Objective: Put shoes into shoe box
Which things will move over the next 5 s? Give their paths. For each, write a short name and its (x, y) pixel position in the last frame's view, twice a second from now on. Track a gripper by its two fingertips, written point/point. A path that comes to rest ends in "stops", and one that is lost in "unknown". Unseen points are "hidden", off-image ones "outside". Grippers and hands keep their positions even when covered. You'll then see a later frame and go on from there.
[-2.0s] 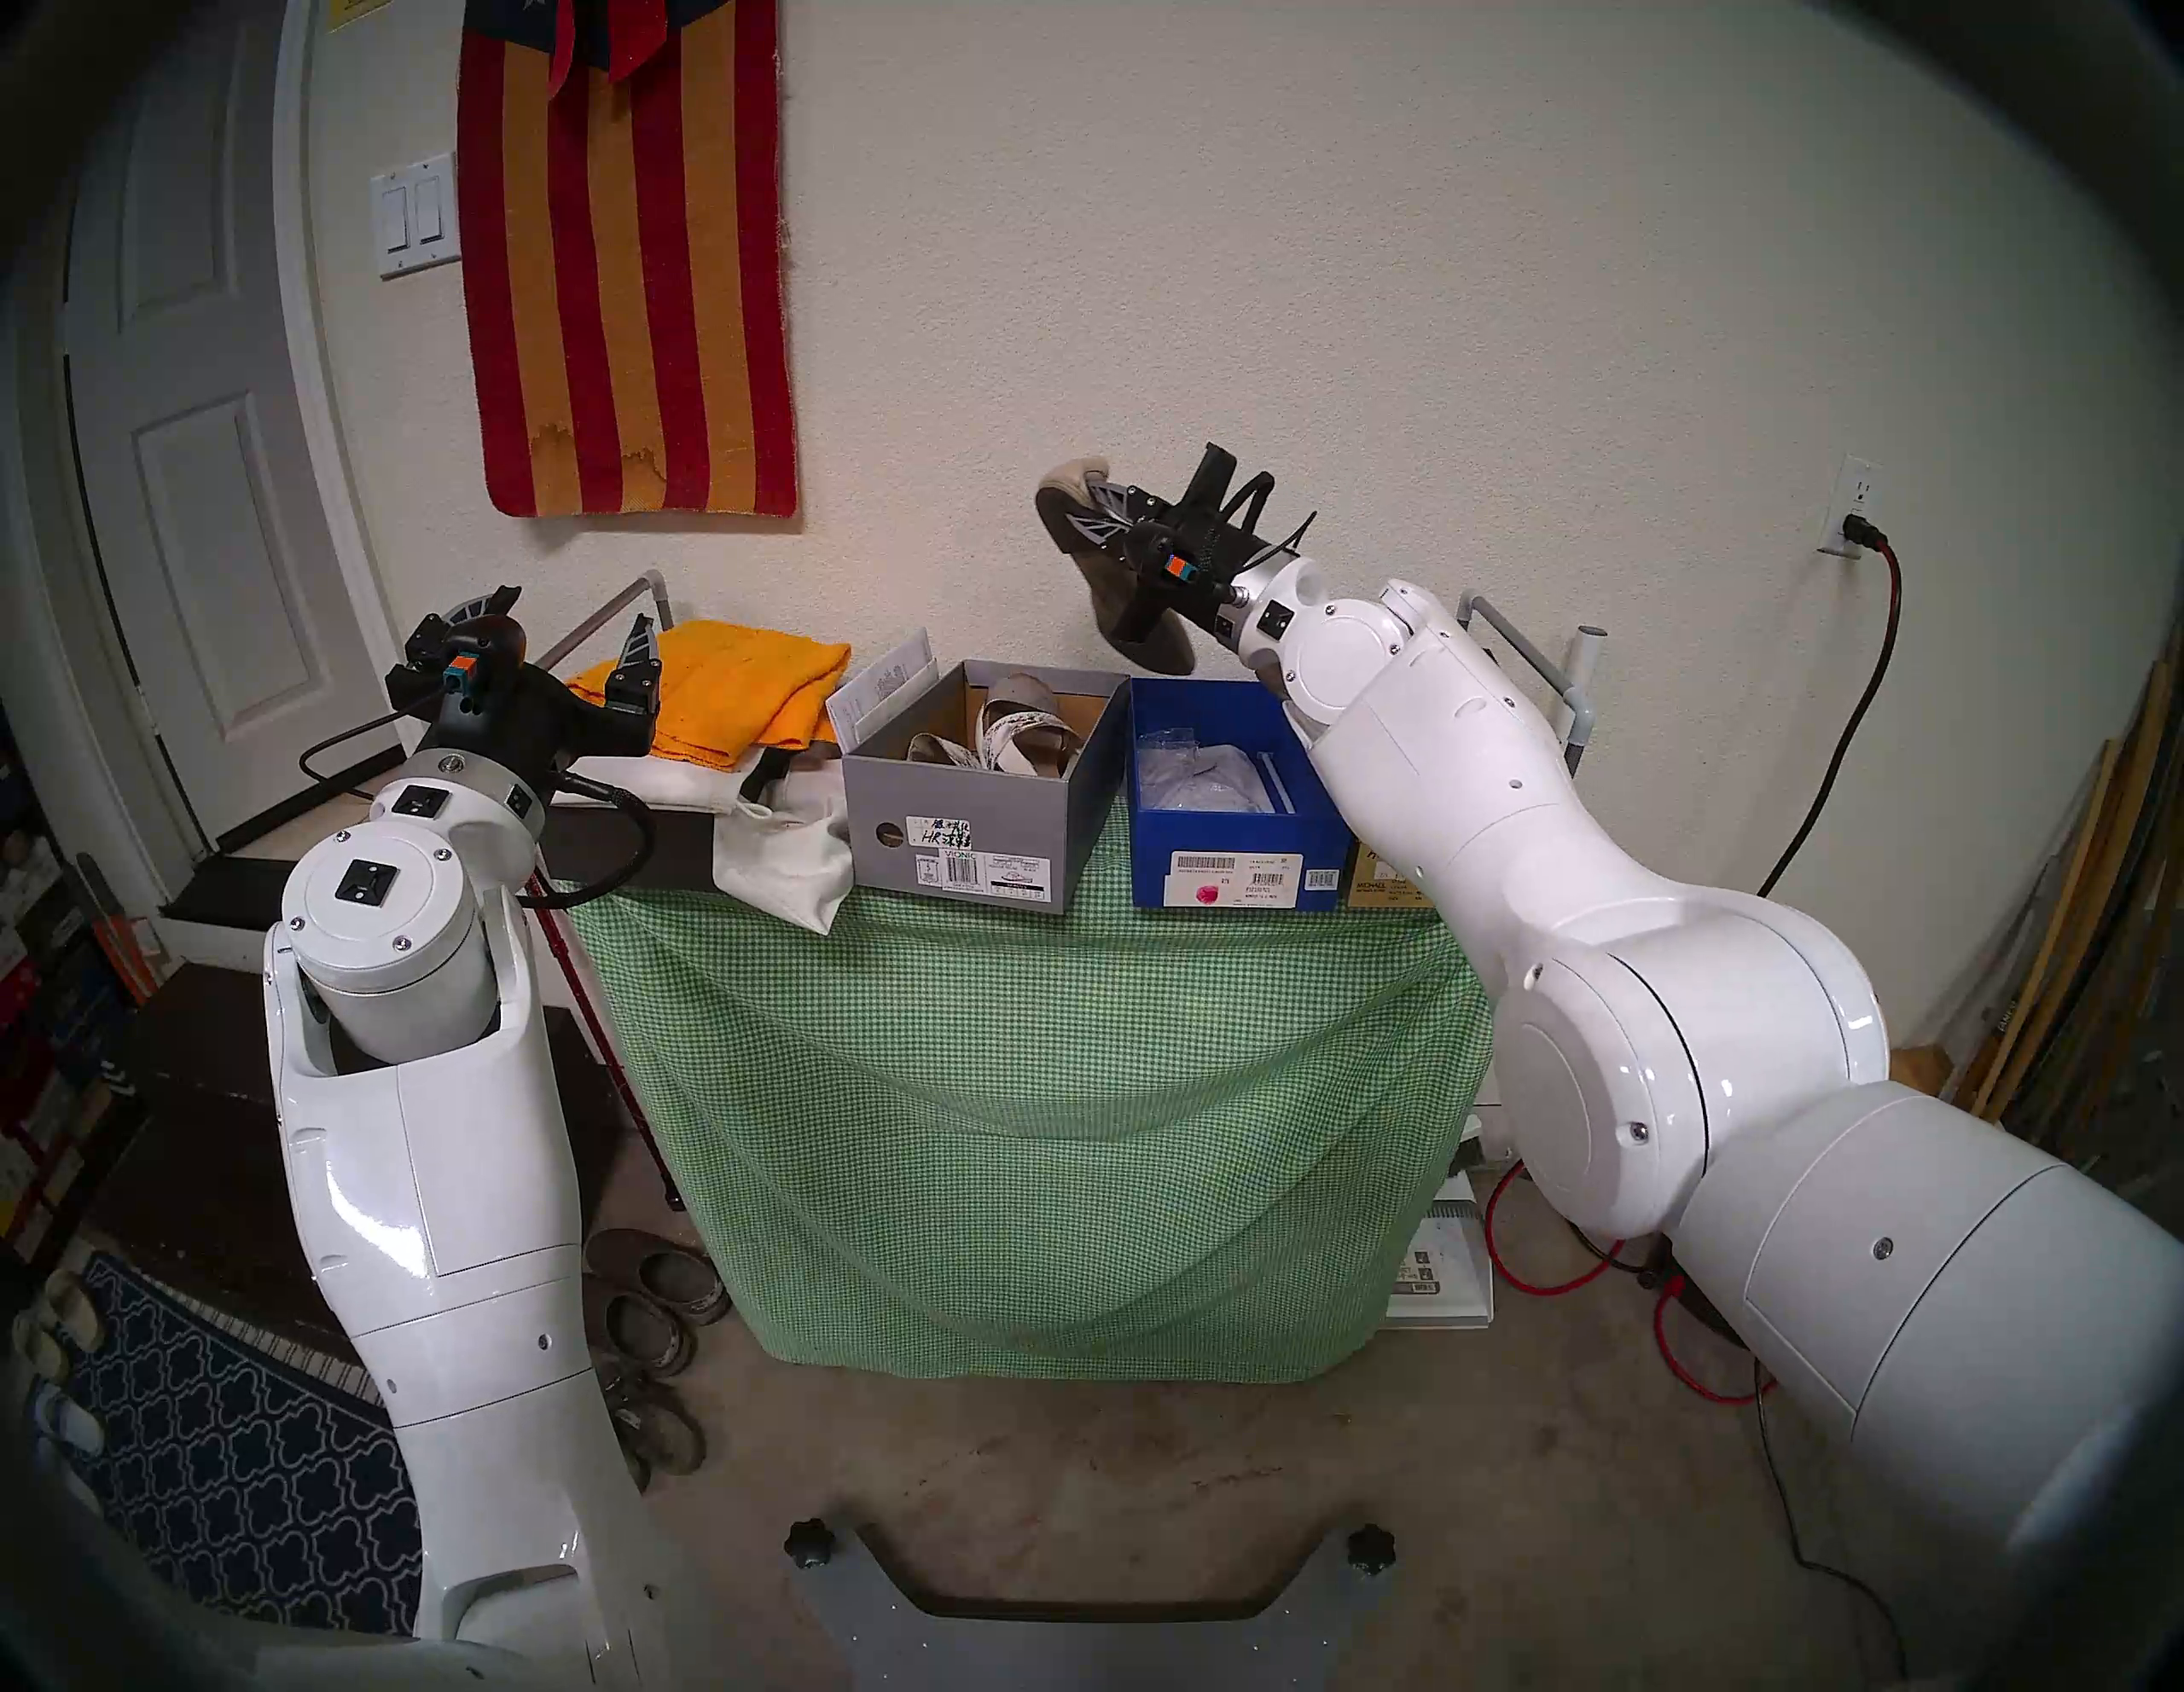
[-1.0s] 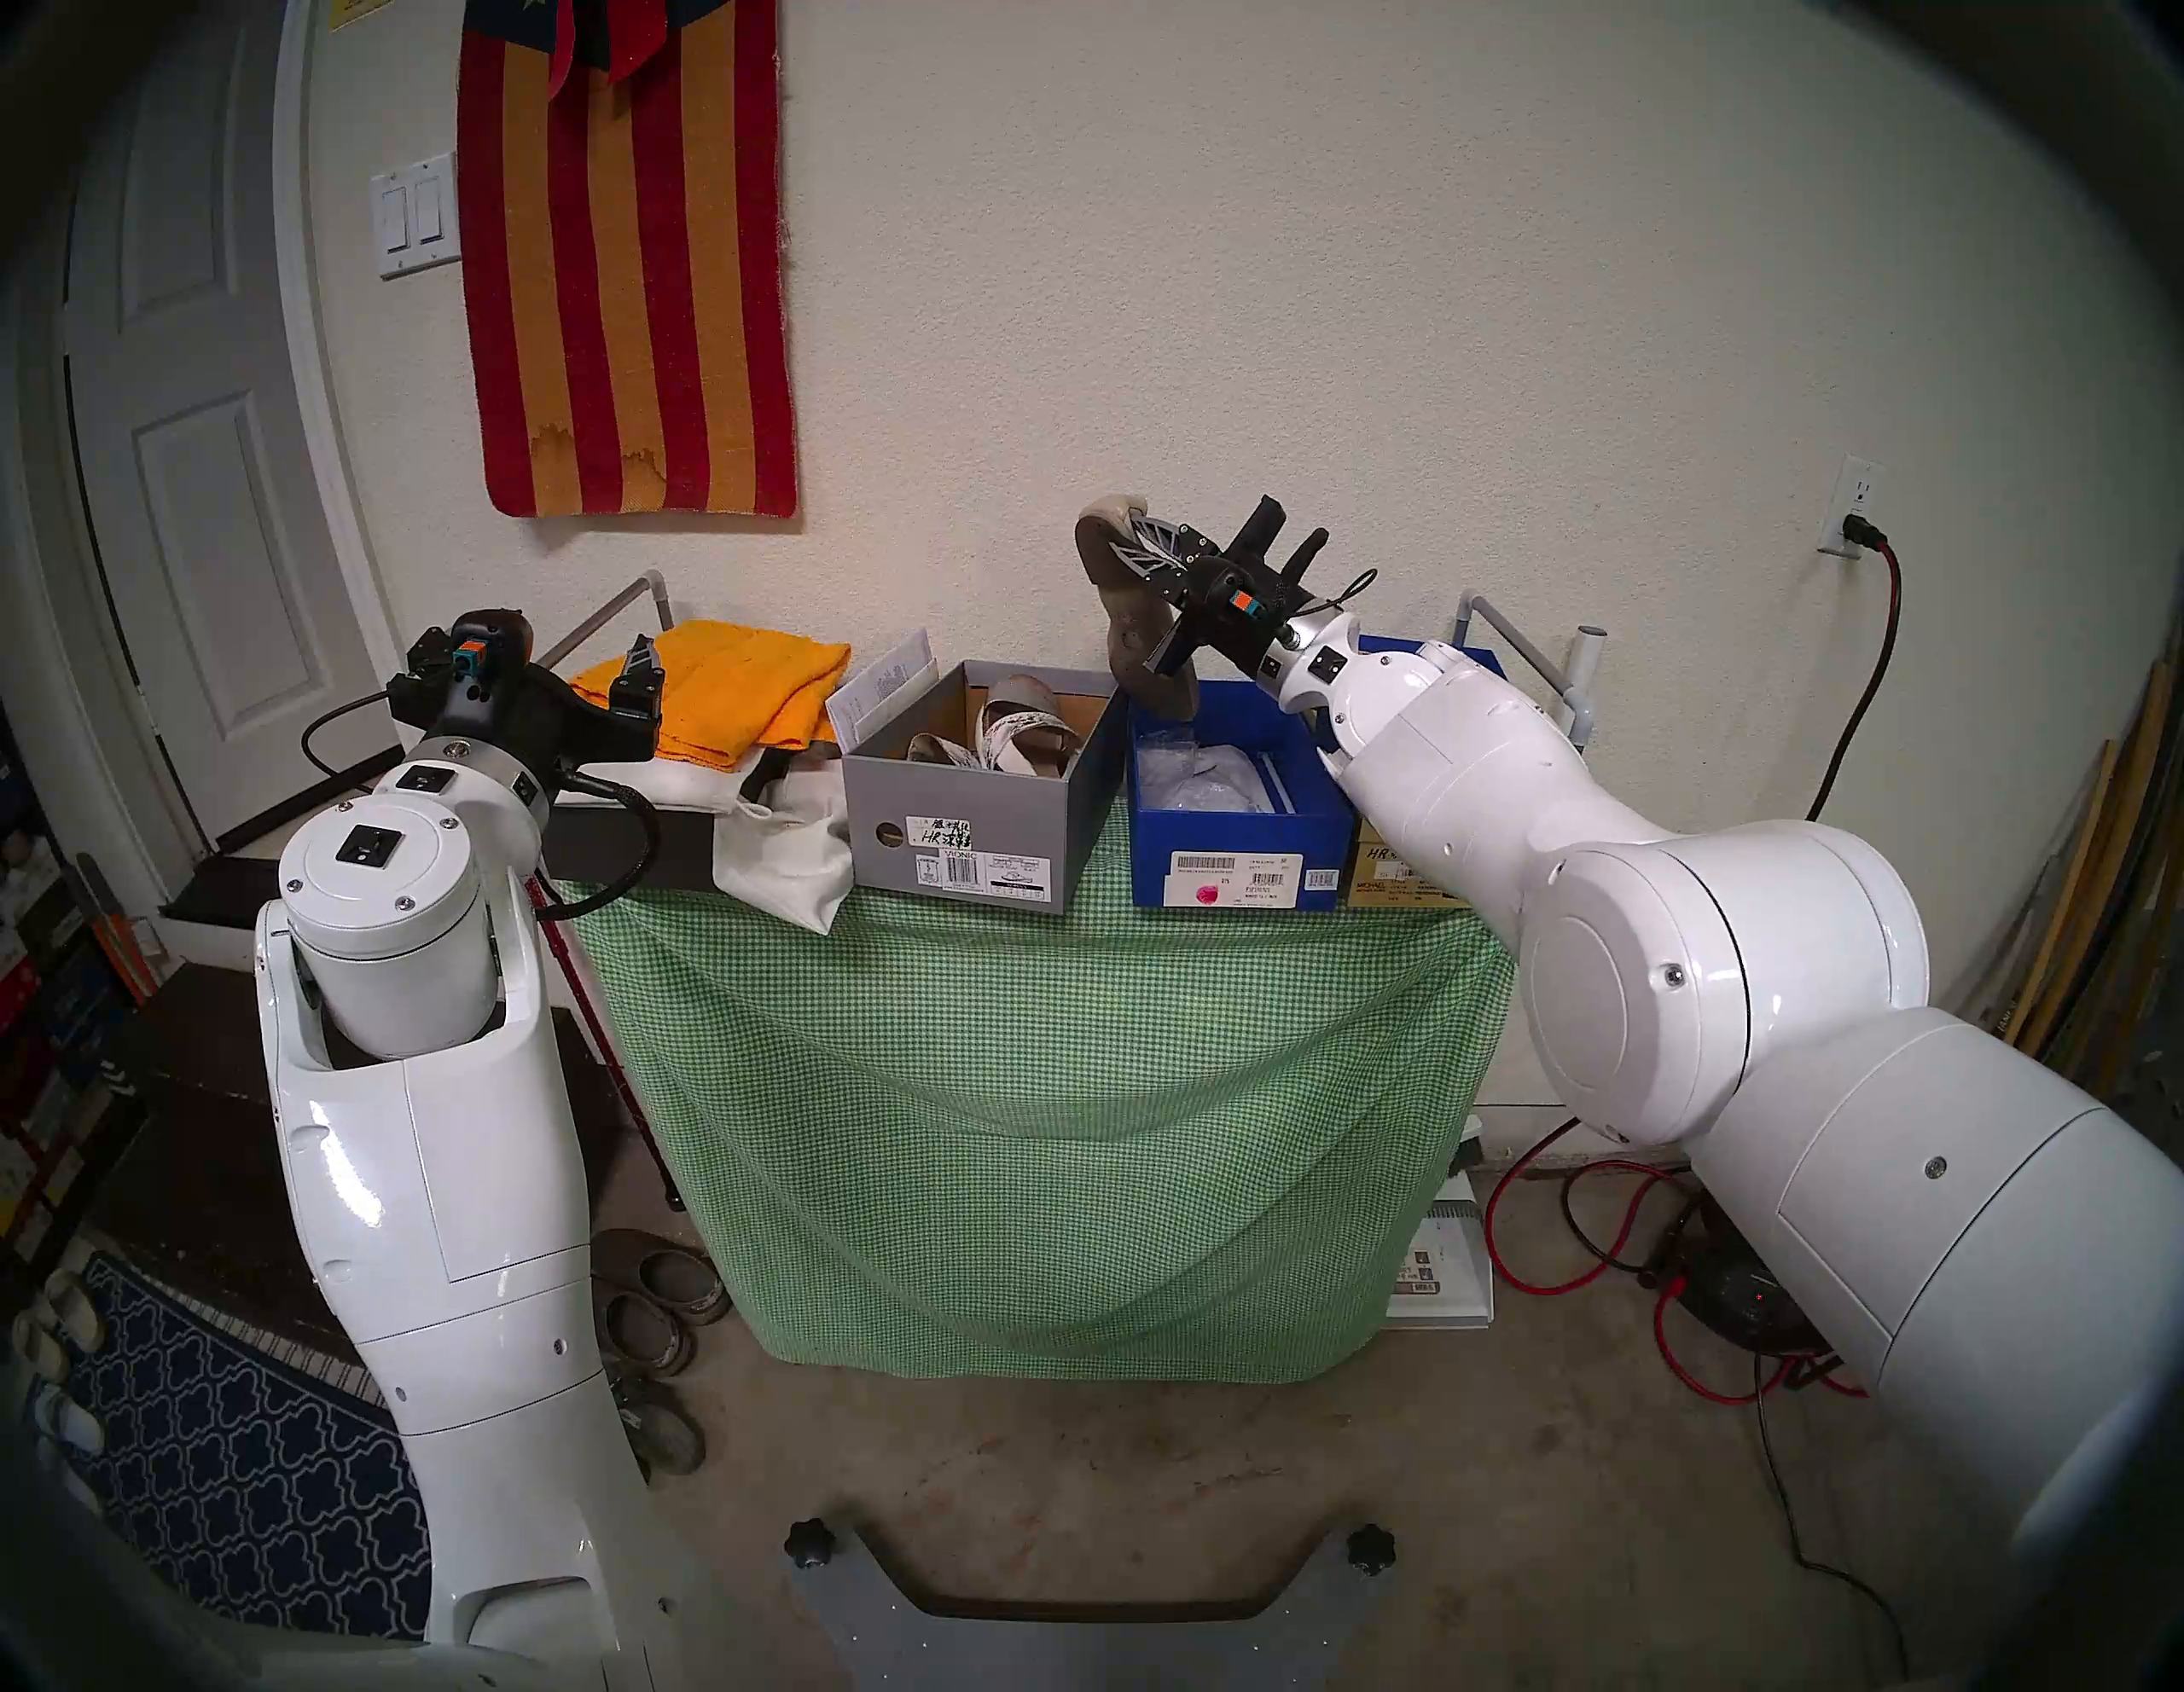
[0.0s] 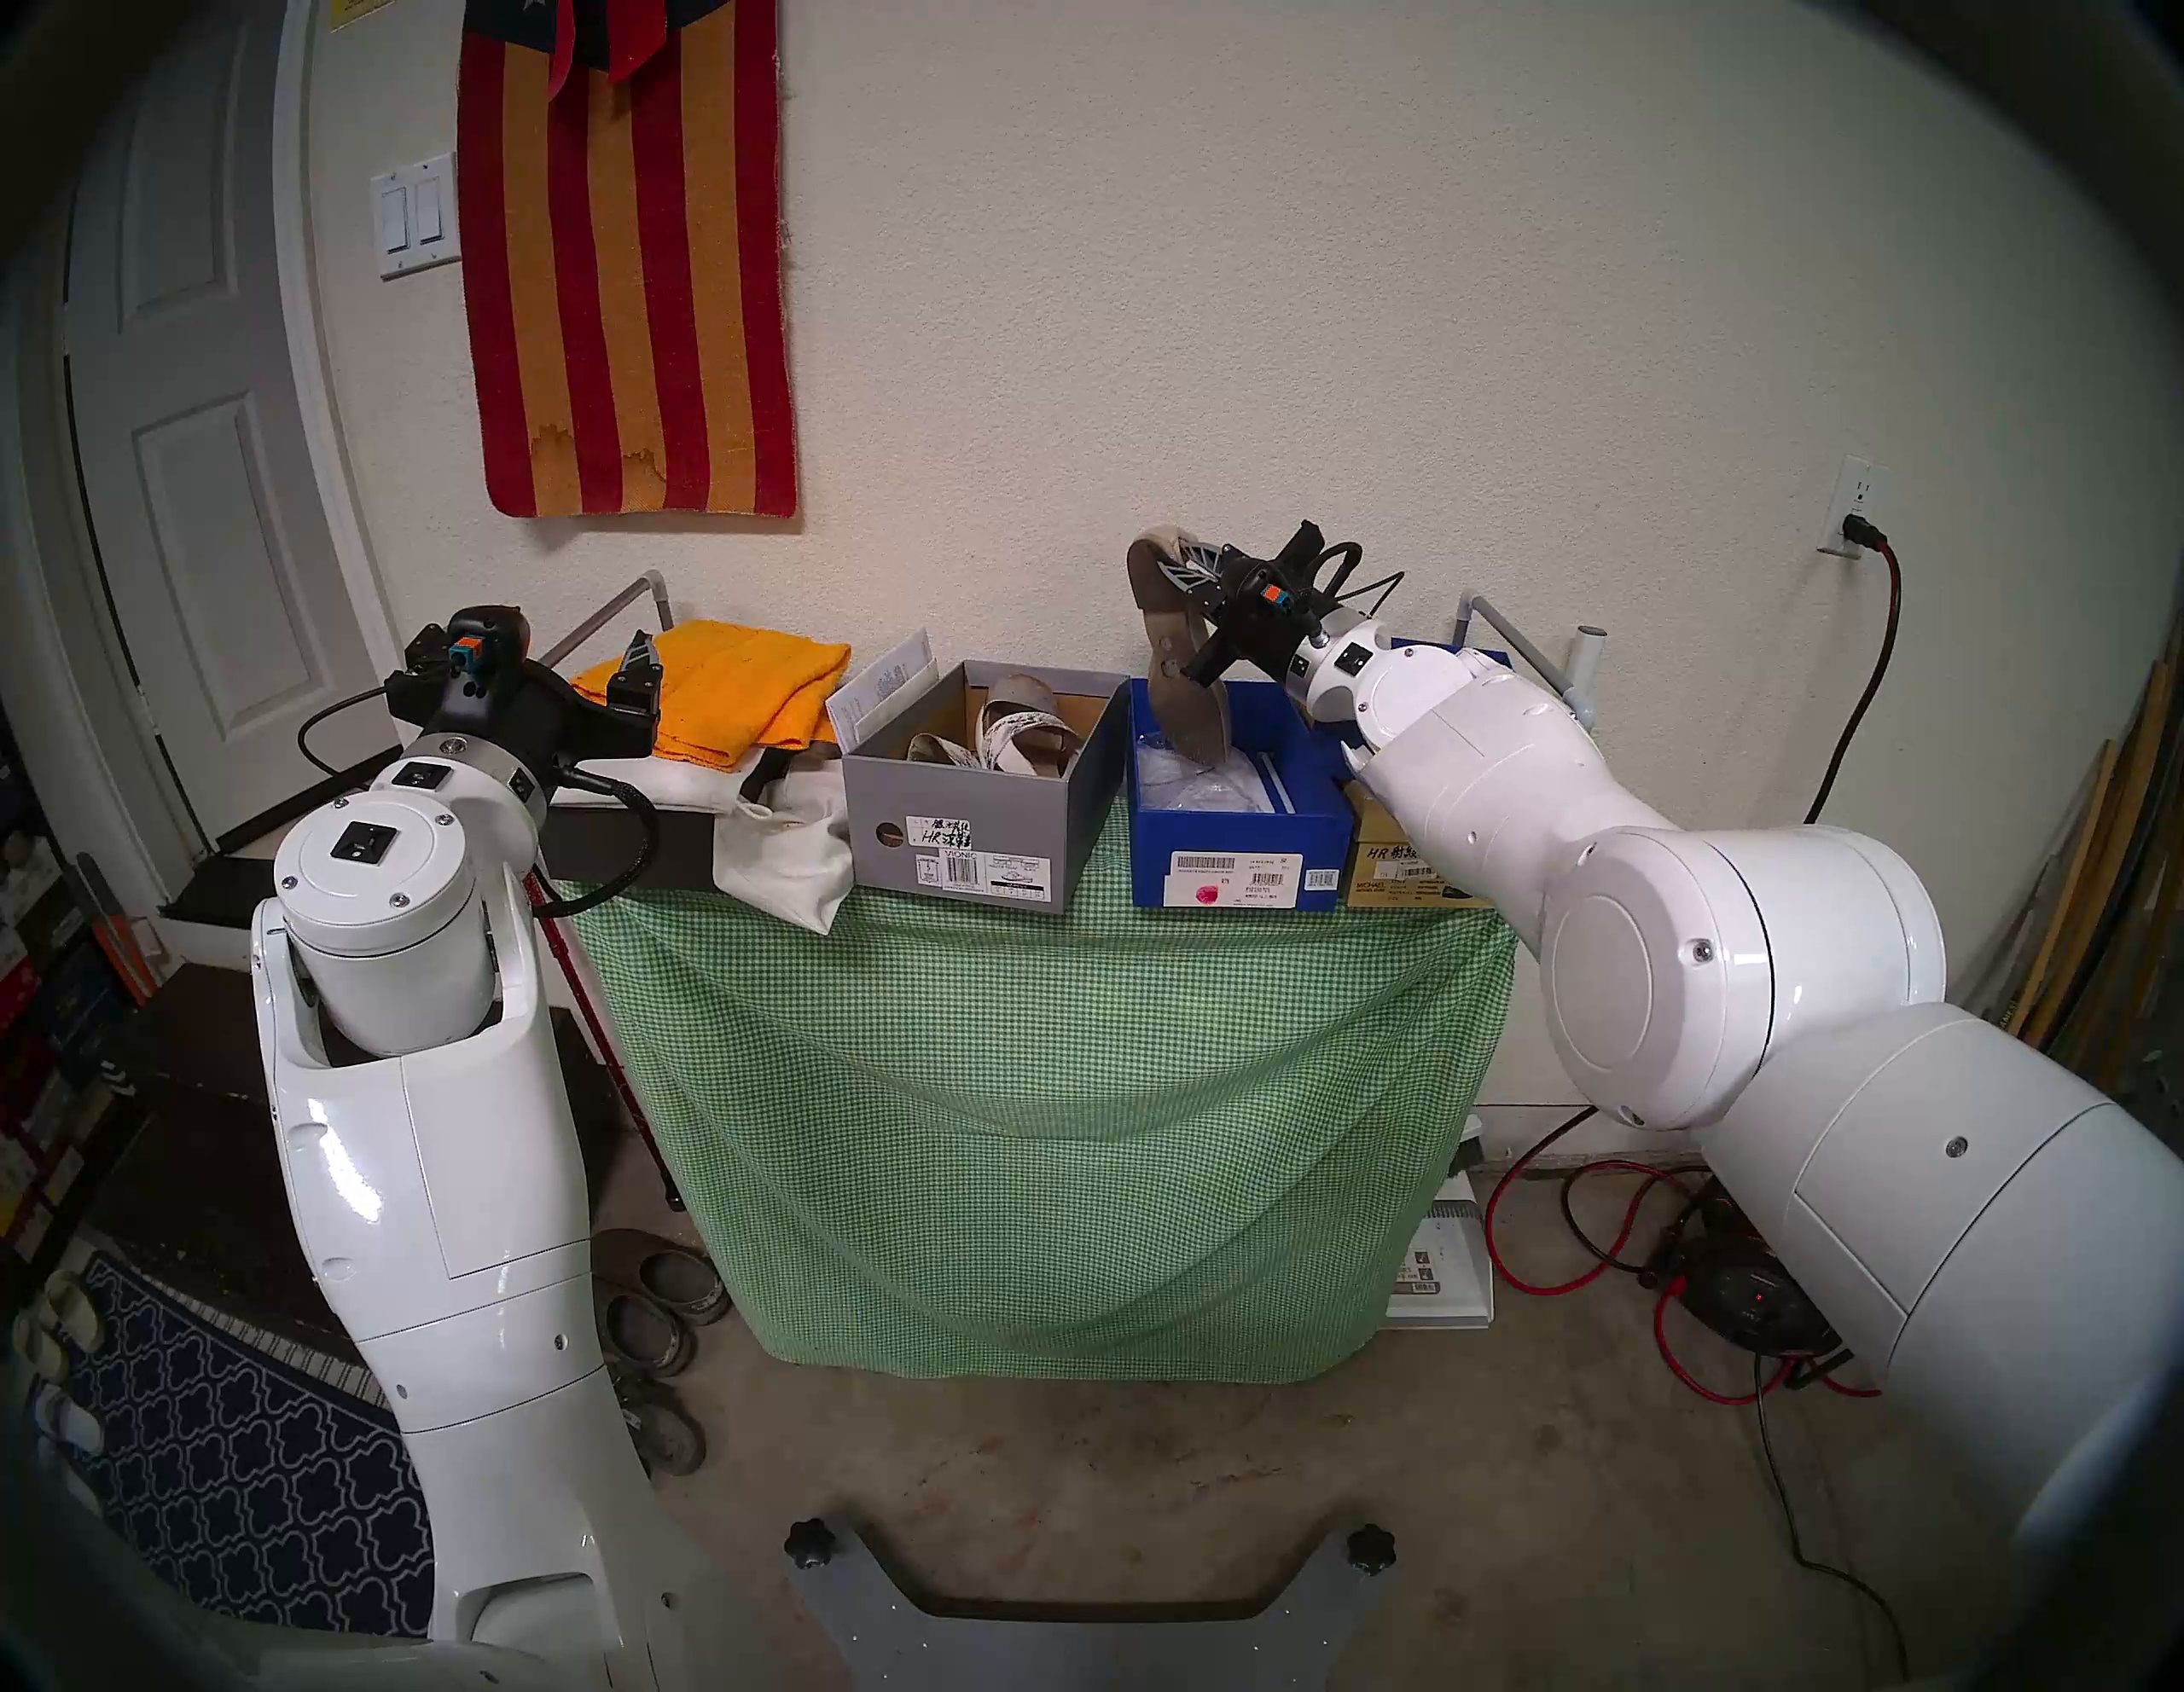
beige flat shoe: (1177, 645) (1187, 662) (1181, 702) (1178, 728) (1180, 730) (1178, 730) (1177, 730) (1174, 730) (1179, 722) (1184, 714) (1201, 703)
robot's right gripper: (1171, 540)/(1166, 546) (1186, 568)/(1181, 574) (1213, 557)/(1169, 624) (1218, 548)/(1169, 632) (1147, 616)/(1108, 701) (1121, 675)/(1119, 678) (1170, 694)/(1169, 697) (1186, 677)/(1167, 728) (1161, 669)/(1147, 715) (1161, 663)/(1154, 690) (1206, 627)/(1206, 630)

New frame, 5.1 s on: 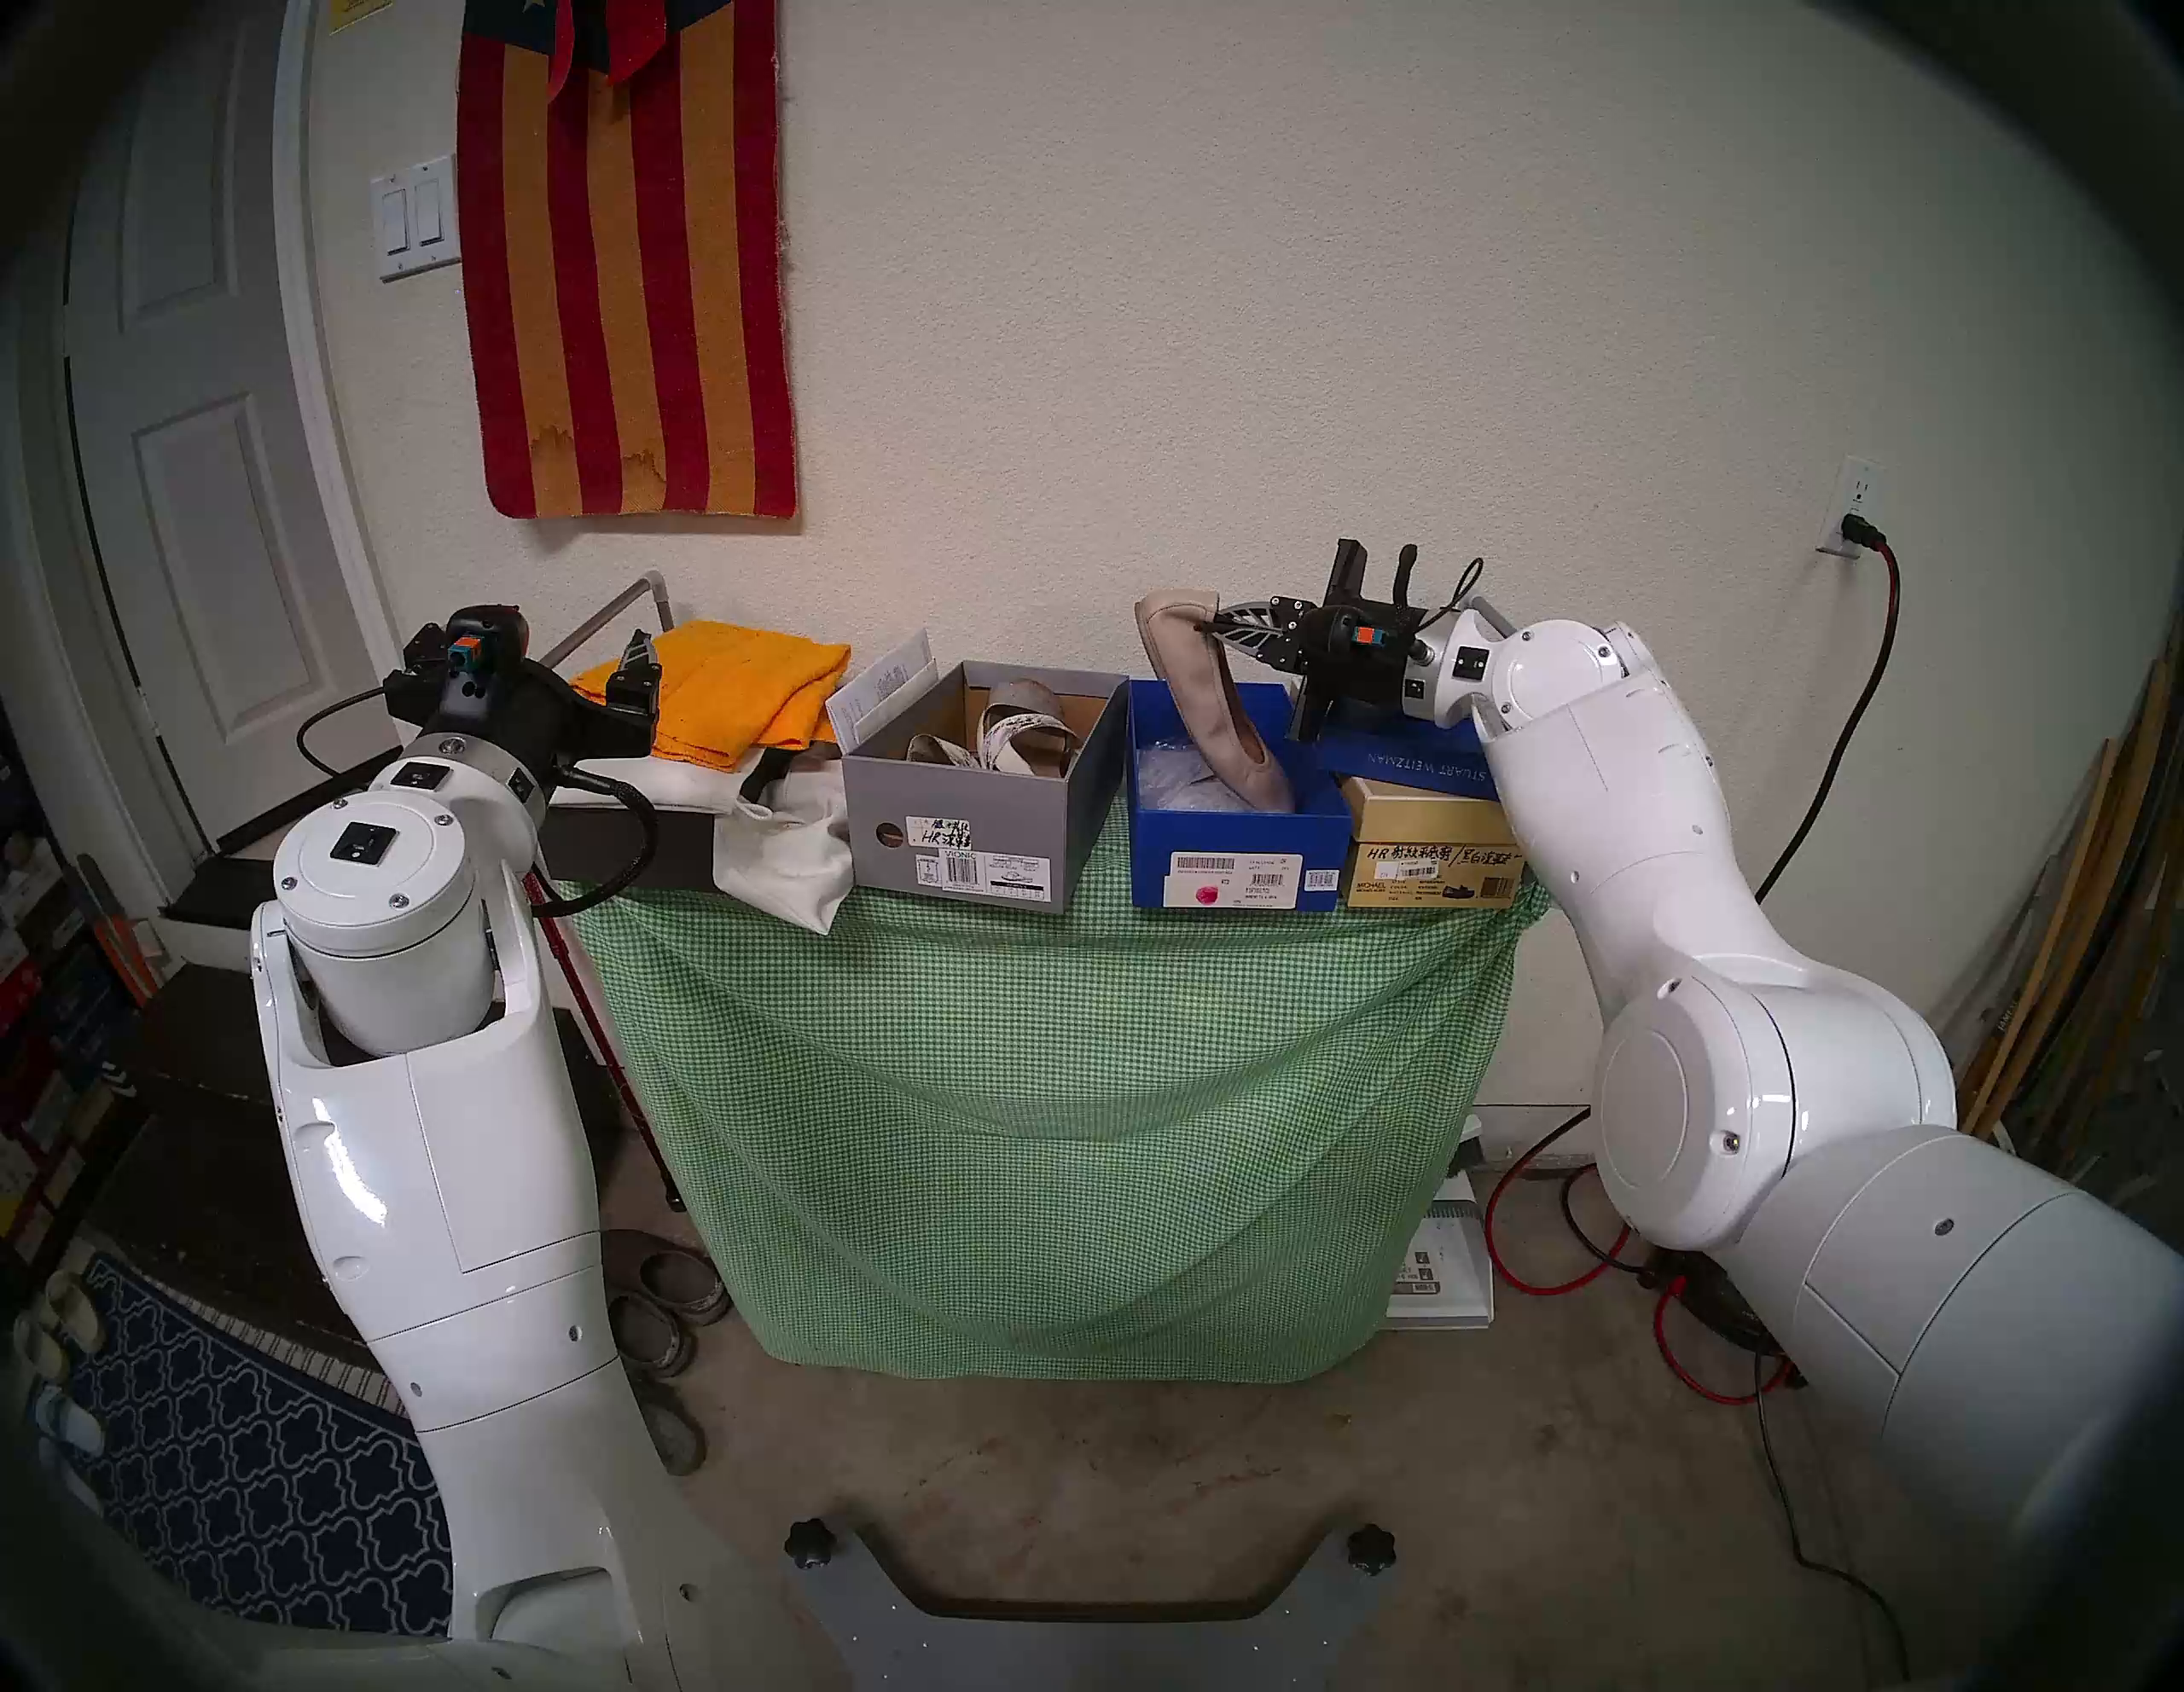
beige flat shoe: (1208, 699) (1201, 703) (1174, 696) (1167, 672) (1180, 658) (1193, 644) (1188, 632) (1162, 643) (1170, 675) (1182, 675) (1194, 675)
robot's right gripper: (1213, 619)/(1212, 623) (1189, 619)/(1187, 622) (1153, 604)/(1151, 607) (1164, 571)/(1163, 574) (1179, 564)/(1177, 566) (1187, 553)/(1185, 555) (1179, 518)/(1177, 521) (1148, 550)/(1146, 552) (1154, 580)/(1152, 583) (1147, 583)/(1147, 586) (1186, 579)/(1186, 582)

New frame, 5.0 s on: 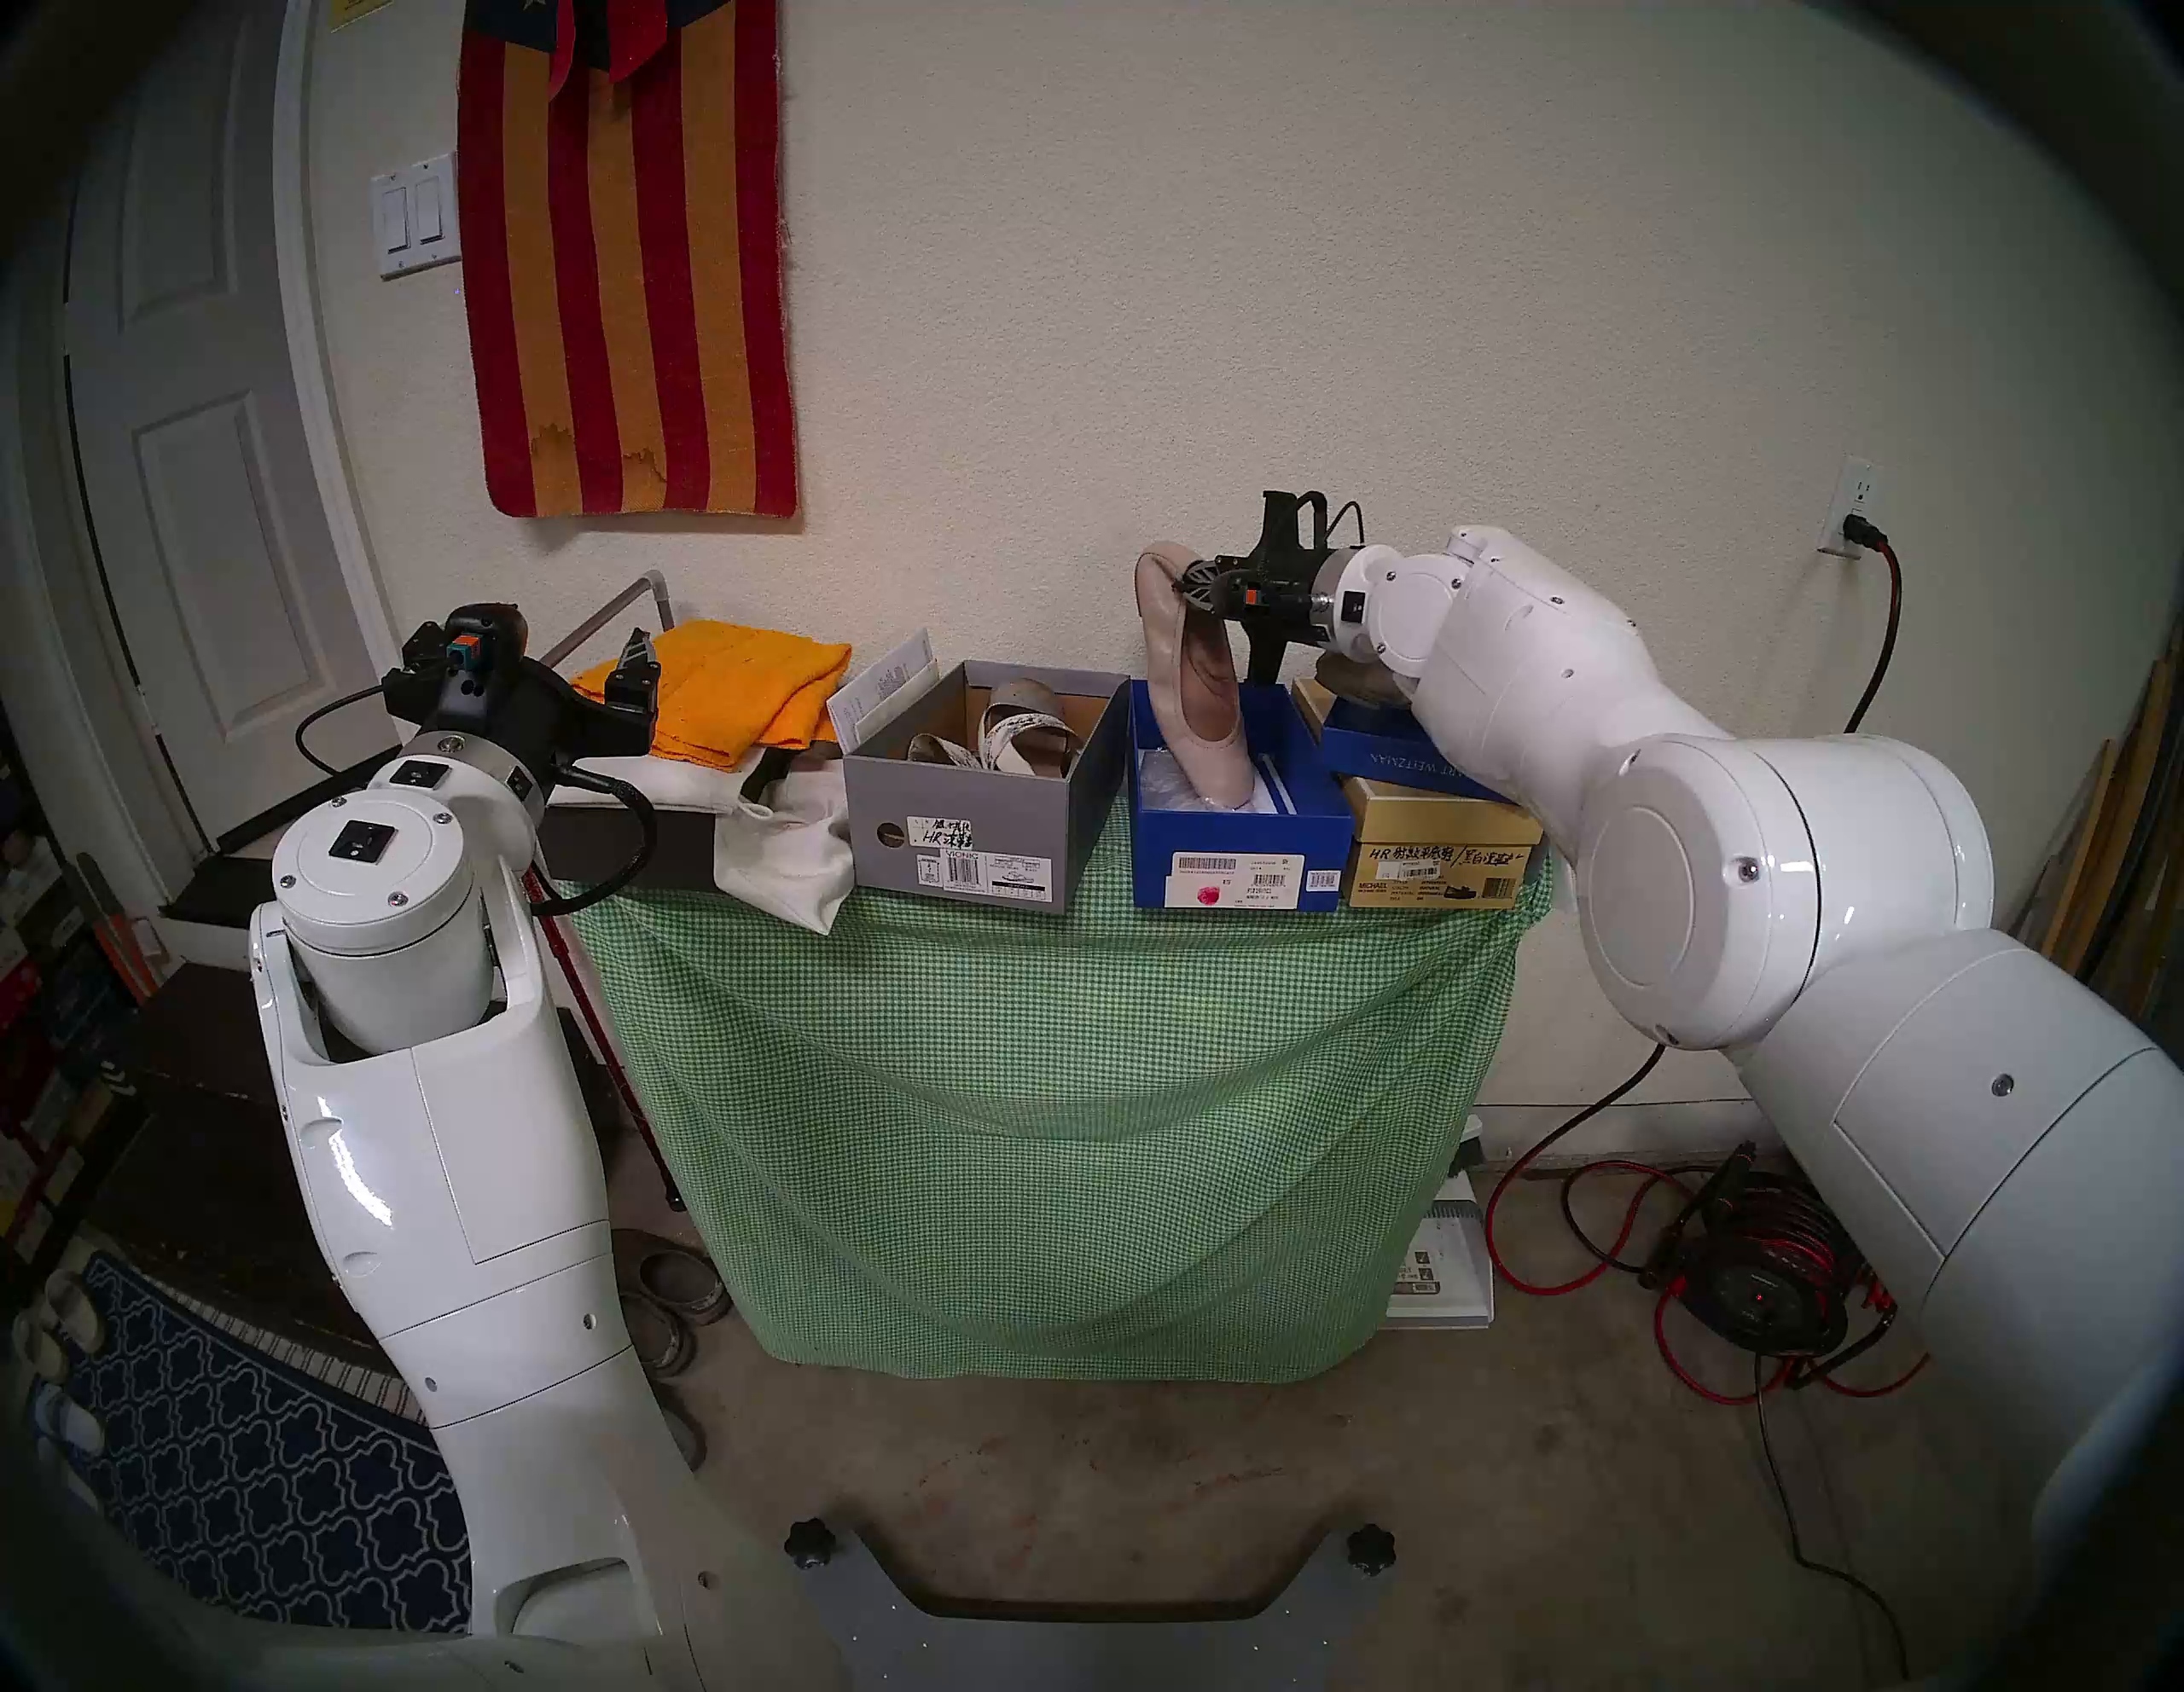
beige flat shoe: (1194, 675) (1205, 672) (1205, 711) stops
robot's right gripper: (1186, 579)/(1186, 582) (1221, 597)/(1221, 600) (1277, 640)/(1278, 643) (1310, 644)/(1311, 647) (1224, 597)/(1264, 671) (1123, 613)/(1158, 701) (1160, 577)/(1125, 662) (1201, 461)/(1130, 530) (1186, 469)/(1121, 542) (1195, 465)/(1134, 534) (1202, 571)/(1134, 611)

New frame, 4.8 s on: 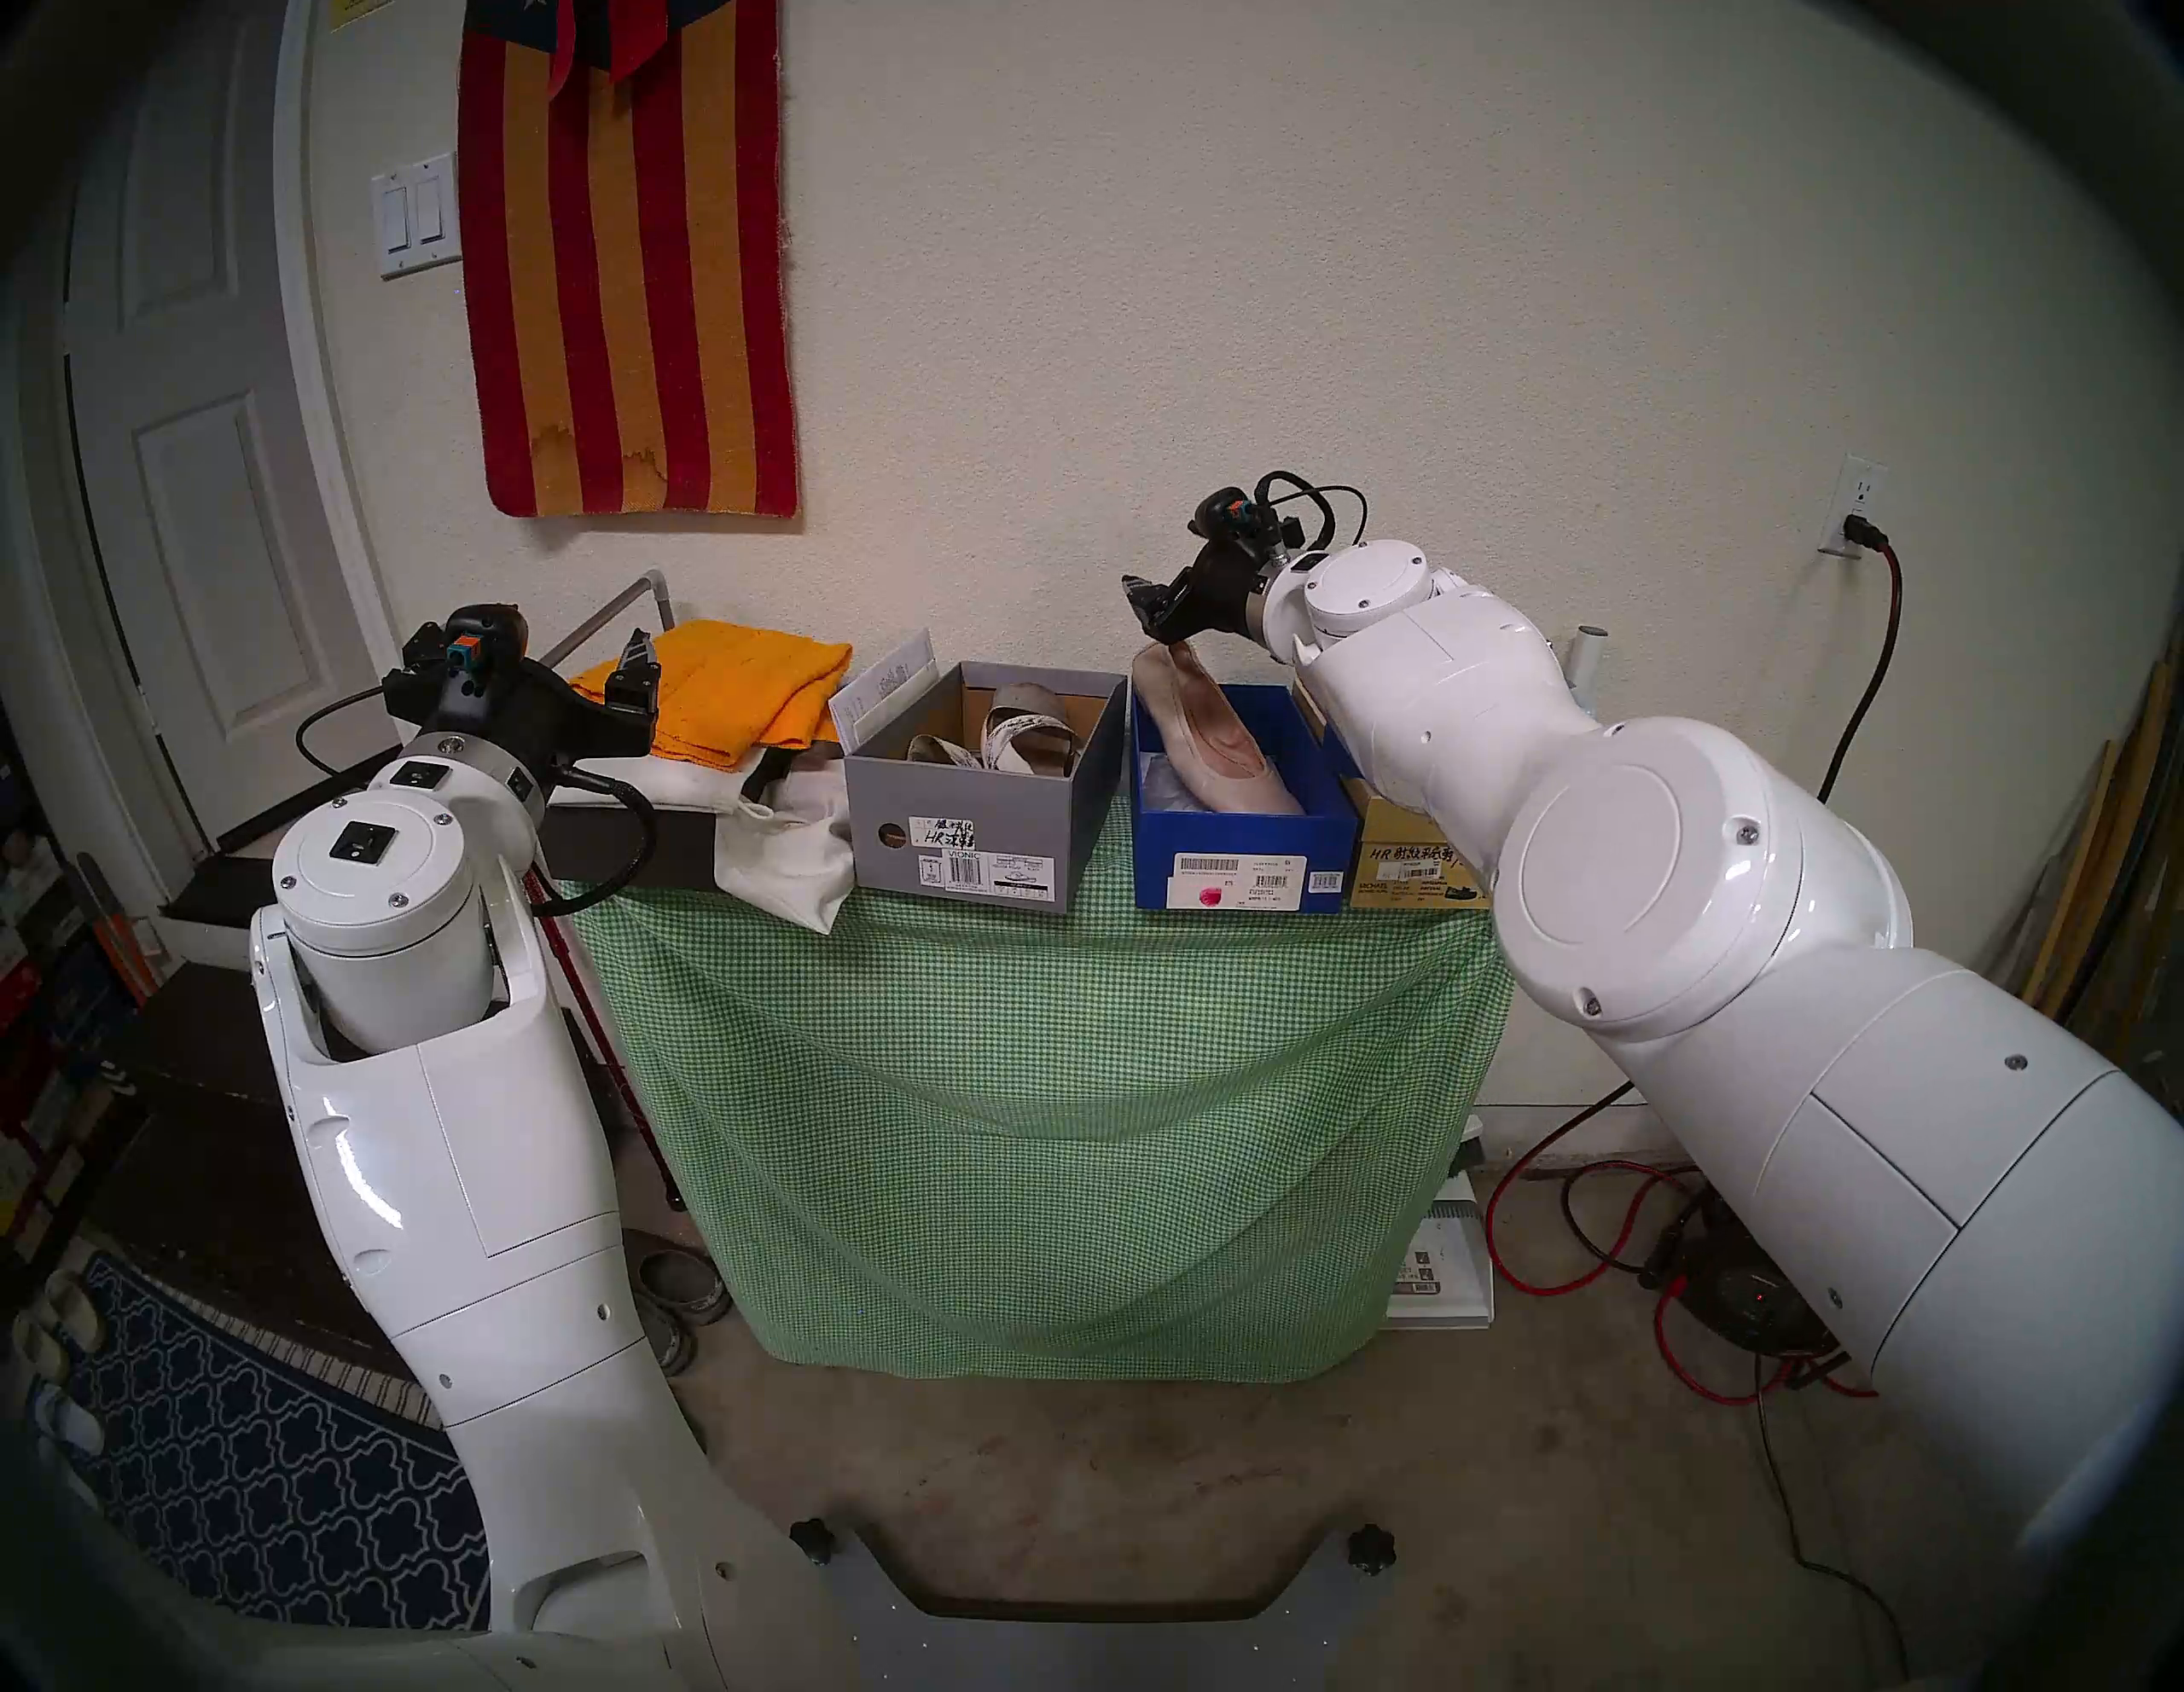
robot's right gripper: (1197, 531)/(1130, 580) (1229, 609)/(1159, 639) (1244, 662)/(1174, 685) (1235, 708)/(1183, 724) (1213, 722)/(1197, 728) (1244, 709)/(1175, 736) (1219, 716)/(1200, 724) (1264, 689)/(1197, 719) (1270, 684)/(1201, 713) (1242, 696)/(1217, 706) (1250, 691)/(1191, 722)

